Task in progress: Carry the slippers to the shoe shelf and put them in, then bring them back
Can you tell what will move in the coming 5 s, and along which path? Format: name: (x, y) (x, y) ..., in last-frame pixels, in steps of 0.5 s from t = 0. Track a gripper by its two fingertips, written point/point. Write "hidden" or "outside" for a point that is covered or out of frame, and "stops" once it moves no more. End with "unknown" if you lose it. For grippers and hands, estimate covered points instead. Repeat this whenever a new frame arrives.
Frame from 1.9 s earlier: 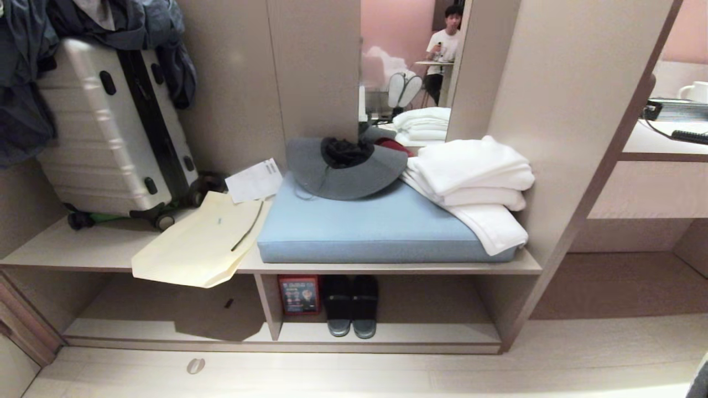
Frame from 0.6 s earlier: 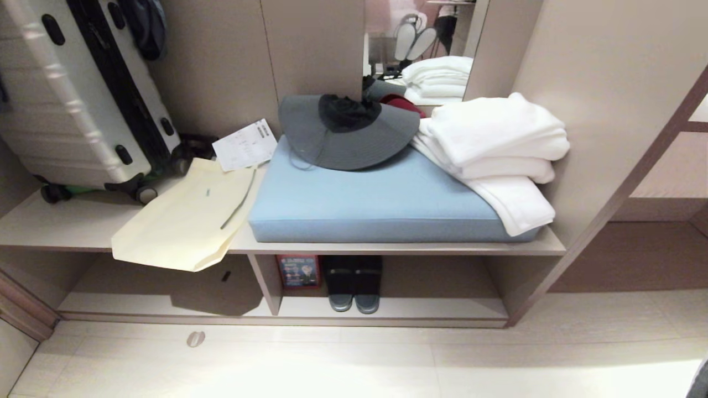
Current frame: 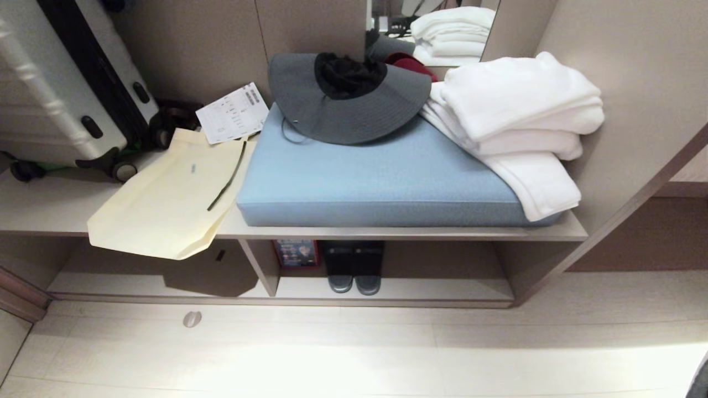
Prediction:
dark slipper: (700, 383) (700, 382) (699, 381) (699, 381) (699, 379) (698, 379) (699, 378) (696, 376) (697, 376) (696, 363) (667, 345)
robot's right gripper: outside outside outside outside outside outside outside outside outside outside (663, 372)/(665, 370)

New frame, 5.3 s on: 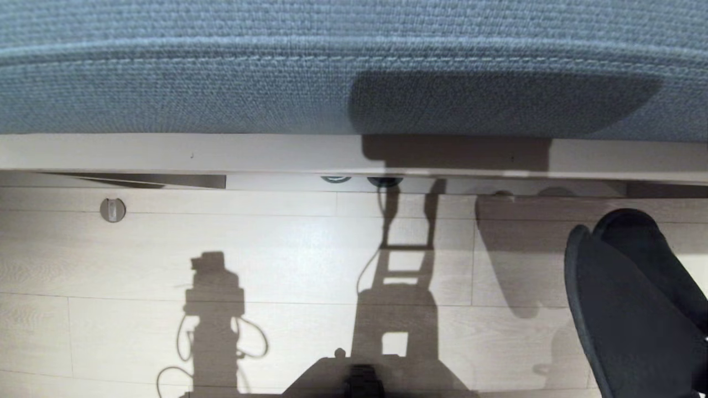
dark slipper: (641, 343) (584, 331) (548, 324) (532, 291) (521, 254) (514, 234) (507, 222) (502, 203) (498, 193) (498, 190) (496, 184)
dark slipper: (667, 304) (614, 299) (586, 301) (569, 272) (558, 241) (548, 224) (540, 212) (537, 194) (533, 185) (533, 181) (532, 175)
robot's right gripper: (625, 333)/(627, 332) (581, 309)/(583, 308) (558, 306)/(559, 306) (534, 267)/(535, 266) (533, 243)/(535, 242) (527, 225)/(529, 225) (519, 219)/(521, 219) (515, 200)/(517, 199) (511, 194)/(513, 193) (511, 189)/(513, 188) (510, 182)/(511, 181)

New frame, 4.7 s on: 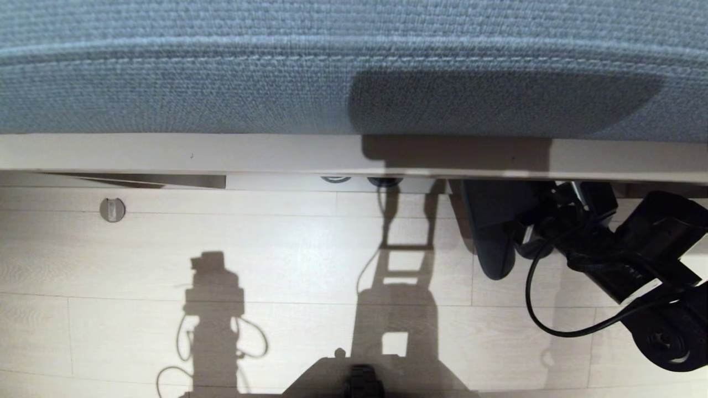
dark slipper: (498, 189) (495, 182) (494, 175) (500, 178) (508, 185) (508, 180) (504, 164) (500, 150) (497, 144) stops
dark slipper: (533, 180) (531, 173) (531, 167) (536, 171) (543, 178) (545, 174) (540, 160) (535, 147) (533, 141) stops
robot's right gripper: (511, 188)/(513, 187) (509, 179)/(510, 179) (509, 172)/(510, 171) (514, 178)/(516, 177) (522, 184)/(523, 183) (522, 178)/(524, 177) (517, 161)/(519, 160) (515, 143)/(516, 142) (509, 138)/(511, 138) (507, 134)/(509, 133) (515, 134)/(517, 133)

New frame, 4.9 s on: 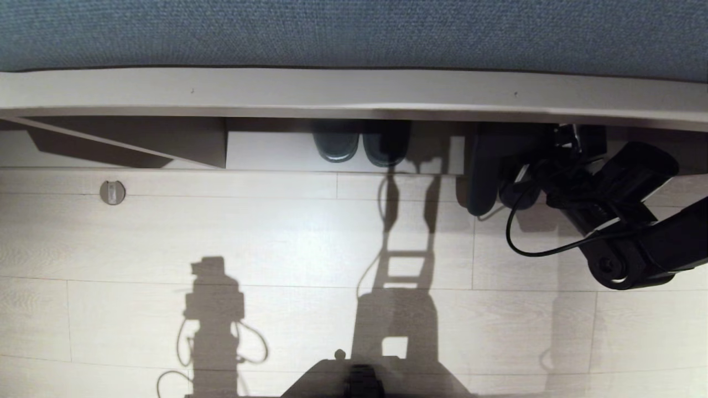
dark slipper: (496, 139) (495, 143) (493, 147) (482, 150) stops
robot's right gripper: (516, 133)/(517, 133) (511, 136)/(513, 135) (508, 139)/(509, 139) (493, 144)/(520, 137) (487, 152)/(528, 139) (487, 176)/(535, 159) (502, 207)/(555, 185) (562, 224)/(599, 208) (661, 240)/(663, 239) outside outside

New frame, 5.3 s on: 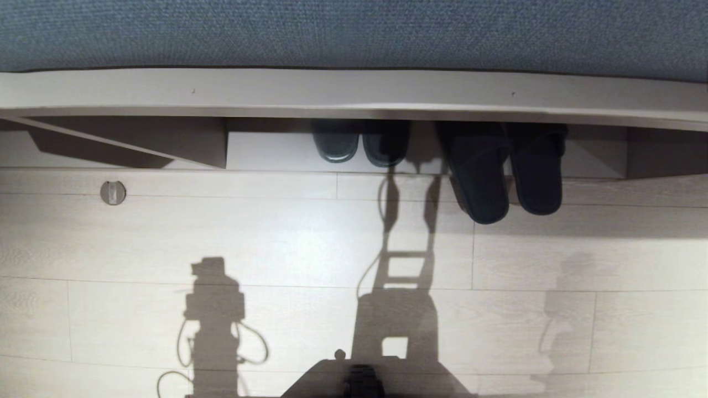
robot's right gripper: outside outside outside outside (643, 248)/(645, 247) (577, 258)/(579, 258) (549, 227)/(551, 227) (536, 196)/(537, 196) (514, 200)/(544, 190) (502, 178)/(546, 165) (491, 163)/(539, 149)

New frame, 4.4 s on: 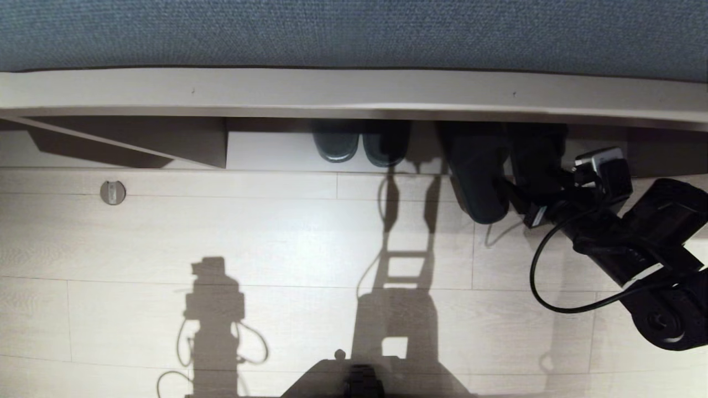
dark slipper: (477, 151) (477, 151) (477, 151) (478, 152) (483, 156) (489, 160) (524, 196) (567, 240) (661, 272) (690, 335) (679, 364)
dark slipper: (535, 147) (535, 147) (535, 147) (535, 147) (533, 148) (531, 148) (567, 178) (611, 214) (690, 235) (706, 287) (706, 325)
robot's right gripper: (504, 181)/(547, 169) (493, 166)/(541, 152) (485, 154)/(535, 140) (480, 148)/(529, 135) (487, 135)/(517, 128) (501, 141)/(503, 140) (526, 175)/(528, 174) (570, 210)/(572, 209) (674, 235)/(676, 234) outside outside

